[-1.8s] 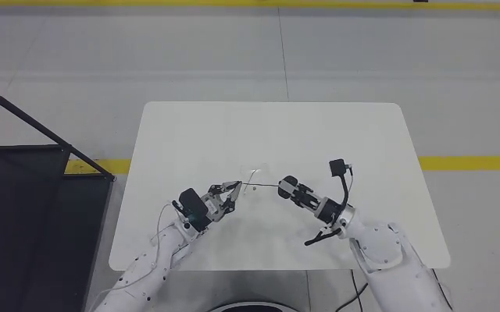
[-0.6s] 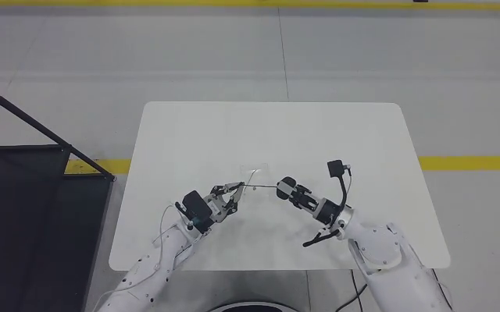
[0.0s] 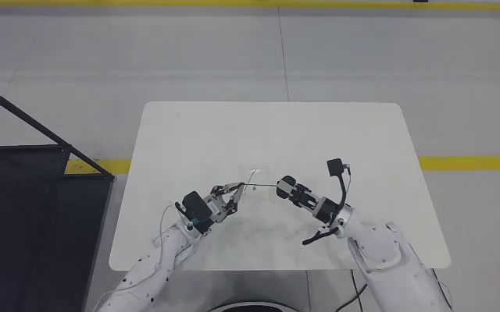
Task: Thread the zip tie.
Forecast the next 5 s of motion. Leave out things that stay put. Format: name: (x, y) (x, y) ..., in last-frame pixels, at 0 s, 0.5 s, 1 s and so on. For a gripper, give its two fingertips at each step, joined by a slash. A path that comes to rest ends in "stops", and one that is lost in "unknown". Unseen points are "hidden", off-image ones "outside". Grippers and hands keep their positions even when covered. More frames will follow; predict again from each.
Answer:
robot's left gripper: (243, 181)/(244, 182) (245, 182)/(245, 183) (240, 177)/(240, 177) (240, 177)/(241, 177) (240, 177)/(241, 177) (240, 177)/(241, 177) (240, 177)/(241, 177) (240, 177)/(241, 177) (240, 177)/(241, 177) (236, 171)/(237, 171) (242, 173)/(243, 173)

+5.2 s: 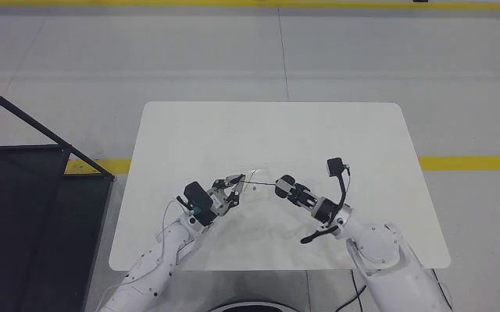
black zip tie: (259, 183) (260, 183) (260, 183) (260, 183) (260, 181) (260, 178) (261, 179) (260, 179) (253, 175) (259, 173) (262, 172)
robot's right gripper: (276, 181)/(276, 181) (277, 181)/(277, 181) (277, 181)/(277, 181) (277, 181)/(277, 181) (276, 176)/(276, 176) (277, 176)/(277, 176) (277, 178)/(277, 178) (277, 178)/(277, 178) (270, 173)/(270, 173) (278, 170)/(278, 170) (279, 171)/(279, 171)

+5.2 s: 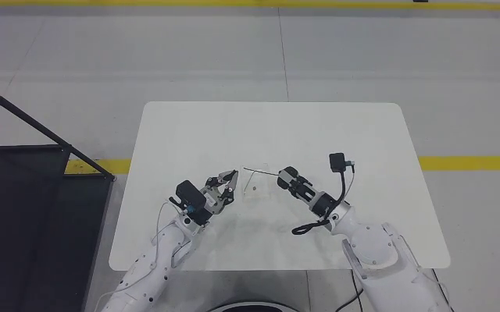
black zip tie: (262, 172) (259, 174) (255, 176) stops

